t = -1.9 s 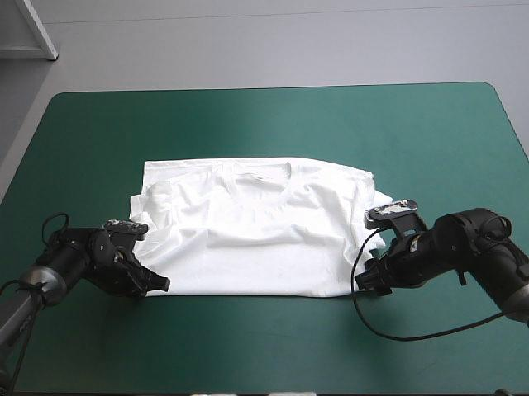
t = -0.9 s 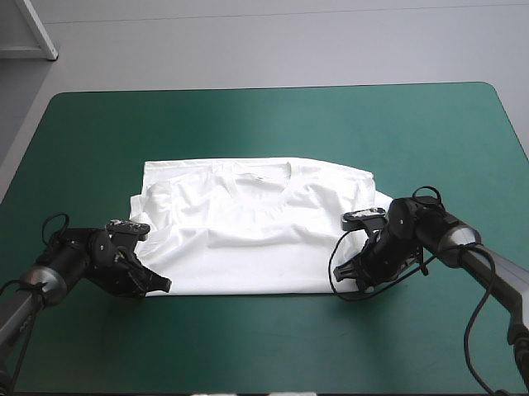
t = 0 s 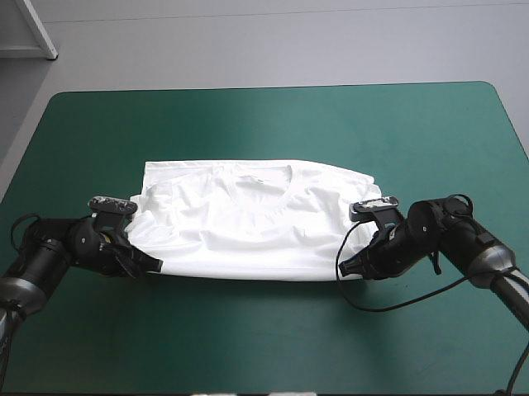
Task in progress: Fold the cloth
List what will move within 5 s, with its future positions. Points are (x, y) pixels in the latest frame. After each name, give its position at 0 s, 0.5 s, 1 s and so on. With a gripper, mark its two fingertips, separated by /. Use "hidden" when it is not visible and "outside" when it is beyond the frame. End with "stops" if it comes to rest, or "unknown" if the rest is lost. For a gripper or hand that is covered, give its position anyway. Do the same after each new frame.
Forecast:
white T-shirt: (256, 220) (255, 197) (257, 188) (259, 186) stops
left gripper: (137, 271)/(133, 271) (144, 209)/(140, 209) (154, 174)/(150, 174) (160, 171)/(155, 172) (182, 167)/(172, 168) (204, 163)/(190, 165) (231, 178)/(221, 180) (246, 191)/(240, 192) stops
right gripper: (365, 276)/(369, 276) (356, 214)/(360, 215) (344, 172)/(348, 173) (341, 168)/(346, 169) (354, 176)/(362, 179) (367, 183)/(378, 188) (385, 179)/(392, 190) (382, 175)/(385, 184) (364, 183)/(370, 191) (351, 185)/(355, 193) (344, 186)/(346, 192)

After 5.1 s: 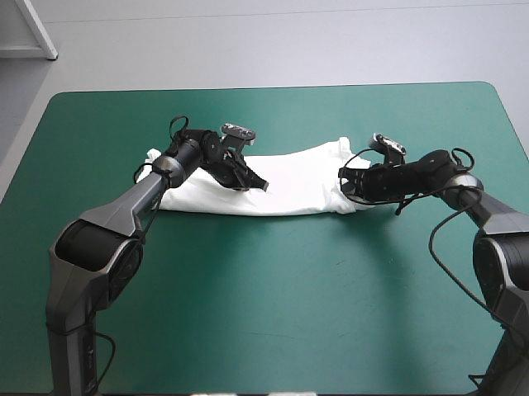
white T-shirt: (258, 182) (242, 178) (230, 173) (222, 172) (196, 182) (171, 192) (171, 192) (171, 193) (171, 193) (198, 184) (278, 157)
left gripper: (248, 189)/(243, 191) (248, 189)/(243, 191) (243, 188)/(238, 190) (183, 171)/(178, 172) (149, 161)/(144, 162) (120, 153)/(115, 154) (121, 153)/(116, 155) stops
right gripper: (344, 186)/(345, 191) (327, 156)/(329, 160) (296, 150)/(298, 154) (276, 143)/(277, 147) (209, 154)/(211, 159) (150, 163)/(152, 169) (213, 132)/(218, 140) (220, 153)/(225, 158) (223, 178)/(228, 180) (252, 185)/(257, 186) (331, 160)/(335, 161)

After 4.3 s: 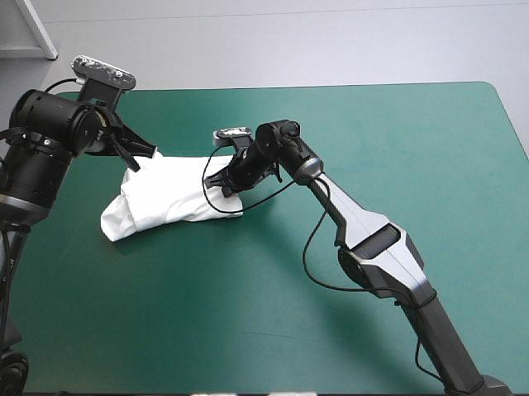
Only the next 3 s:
white T-shirt: (171, 193) (250, 166) (330, 139) (378, 124) stops
left gripper: (124, 154)/(119, 156) (124, 154)/(119, 156) (124, 154)/(119, 156) (124, 154)/(119, 156) (128, 154)/(123, 155) (140, 150)/(136, 151) (148, 179)/(143, 180)
right gripper: (225, 194)/(230, 195) (303, 169)/(308, 170) (382, 144)/(386, 145) (425, 122)/(436, 127) (434, 113)/(451, 120) (453, 171)/(468, 181) (458, 261)/(476, 271)

